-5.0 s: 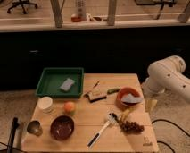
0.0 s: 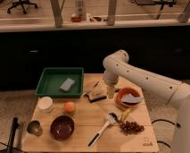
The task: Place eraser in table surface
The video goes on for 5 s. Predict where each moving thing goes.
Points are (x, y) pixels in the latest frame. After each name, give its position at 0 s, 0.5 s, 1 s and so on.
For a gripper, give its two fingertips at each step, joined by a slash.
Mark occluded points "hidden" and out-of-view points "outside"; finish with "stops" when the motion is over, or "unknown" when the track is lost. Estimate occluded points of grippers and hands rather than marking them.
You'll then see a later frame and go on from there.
robot's right gripper: (108, 97)/(102, 80) (107, 96)/(100, 80) (107, 97)/(98, 81) (107, 97)/(98, 82) (108, 97)/(97, 83) (108, 97)/(97, 83) (108, 96)/(96, 83) stops

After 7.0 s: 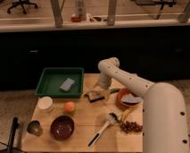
whiteboard eraser with black felt: (97, 96) (97, 96) (96, 96) (97, 95) (97, 91) (96, 86) (92, 91) (91, 99) (90, 105) (90, 110) (90, 110)
robot's right gripper: (104, 99)/(93, 87) (102, 100)/(93, 89) (98, 97)/(94, 93) (97, 95)/(97, 94) (100, 88)/(100, 87) (98, 84)/(97, 84) (93, 88)/(92, 88) (91, 95)/(90, 95) (91, 101)/(90, 101) (91, 105)/(90, 105) (91, 107)/(90, 107)

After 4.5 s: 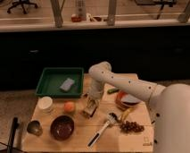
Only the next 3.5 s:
robot's right gripper: (91, 105)/(90, 105) (91, 107)/(90, 107) (92, 108)/(90, 108) (92, 110)/(88, 108) (97, 112)/(83, 105) (99, 112)/(81, 104) stops

